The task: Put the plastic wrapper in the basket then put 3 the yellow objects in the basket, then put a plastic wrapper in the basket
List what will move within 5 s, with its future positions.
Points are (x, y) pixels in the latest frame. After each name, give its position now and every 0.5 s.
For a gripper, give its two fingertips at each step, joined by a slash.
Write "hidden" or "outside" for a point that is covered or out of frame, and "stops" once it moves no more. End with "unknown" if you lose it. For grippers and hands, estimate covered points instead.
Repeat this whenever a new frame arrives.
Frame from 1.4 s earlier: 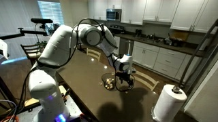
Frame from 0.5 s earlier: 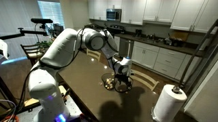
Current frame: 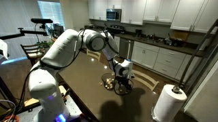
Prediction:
gripper: (127, 92)/(120, 88) (127, 93)/(120, 89) (128, 93)/(122, 89) (128, 93)/(121, 89) (126, 94)/(123, 92) (125, 93)/(125, 93) (126, 93)/(125, 92) (129, 93)/(124, 90) stops

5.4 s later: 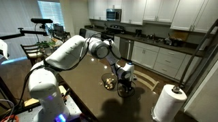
small yellow object: (127, 91) (127, 91) (124, 87) (121, 83) (116, 79) (112, 75) (110, 75) hidden hidden hidden hidden
gripper: (128, 93)/(126, 91) (127, 92)/(127, 91) (125, 89)/(124, 89) (121, 84)/(121, 84) (117, 80)/(116, 80) (113, 76)/(112, 75) (111, 76)/(109, 75) (110, 77)/(105, 76) (107, 78)/(100, 78) (106, 78)/(98, 78) (103, 77)/(95, 77)

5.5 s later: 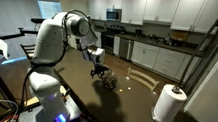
black wire mesh basket: (110, 81) (110, 81) (111, 81) (111, 80) (113, 80) (115, 81) stops
gripper: (100, 78)/(93, 79) (101, 80)/(94, 81) (101, 80)/(94, 81) (101, 81)/(94, 82) (101, 83)/(94, 83) (100, 81)/(93, 82) (99, 79)/(92, 80) (102, 80)/(94, 82) (103, 81)/(95, 82) (102, 82)/(95, 82) (101, 84)/(95, 84)

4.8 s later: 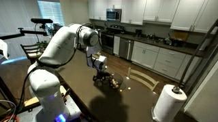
clear plastic wrapper: (100, 84) (99, 84) (99, 82) (99, 80) (99, 78) (101, 77) (105, 77) (108, 77) hidden hidden hidden
black wire mesh basket: (115, 81) (114, 81) (114, 81) (114, 81) (114, 81) (114, 81) (114, 81) (113, 81) (113, 80) (109, 81) (106, 81)
gripper: (102, 83)/(95, 84) (101, 85)/(96, 85) (99, 85)/(97, 85) (99, 83)/(98, 83) (100, 79)/(100, 79) (100, 76)/(100, 76) (103, 75)/(102, 75) (107, 75)/(107, 75) (109, 78)/(108, 78) (108, 79)/(103, 79) (107, 79)/(100, 79)

